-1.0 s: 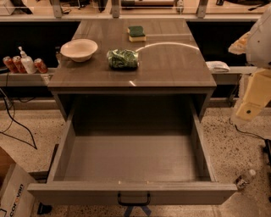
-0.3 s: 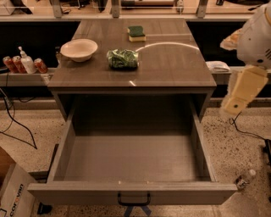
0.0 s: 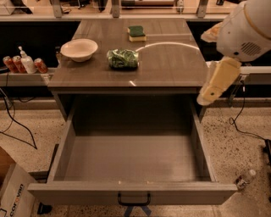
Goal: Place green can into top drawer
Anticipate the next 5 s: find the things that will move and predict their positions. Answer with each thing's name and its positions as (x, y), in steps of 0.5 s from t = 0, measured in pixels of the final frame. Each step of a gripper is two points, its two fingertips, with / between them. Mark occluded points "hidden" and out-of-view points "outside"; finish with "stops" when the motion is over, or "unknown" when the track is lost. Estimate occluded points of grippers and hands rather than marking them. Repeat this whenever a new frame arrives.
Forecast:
robot gripper: (202, 103)/(202, 38) (182, 87)/(182, 29) (176, 81)/(177, 25) (167, 83)/(170, 30) (149, 85)/(158, 36) (137, 83)/(150, 38) (129, 79)/(144, 41) (125, 77)/(137, 42) (121, 75)/(132, 43) (121, 72)/(129, 47) (120, 69)/(126, 52)

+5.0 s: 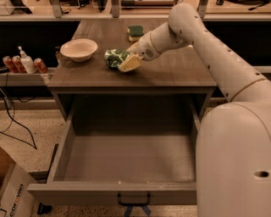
green can: (120, 59) (121, 57) (123, 58) (124, 72) (122, 91) (118, 105) (115, 122) (115, 132) (114, 135) (116, 140) (119, 143)
robot gripper: (120, 69)/(126, 52) (122, 67)/(127, 48) (125, 70)/(129, 48) (127, 85)/(128, 61) (126, 103)/(125, 78) (121, 117)/(121, 93) (117, 134)/(118, 111) (116, 143)/(118, 122) (116, 146)/(119, 125) (117, 150)/(119, 129) (120, 153)/(123, 133)

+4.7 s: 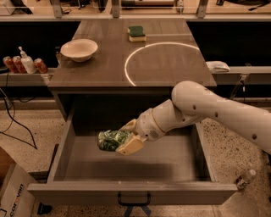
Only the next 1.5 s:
green can: (116, 141) (121, 144) (125, 147) (127, 149)
robot gripper: (117, 151)/(119, 131) (122, 153)/(124, 134) (125, 156)/(128, 138) (127, 159)/(130, 140)

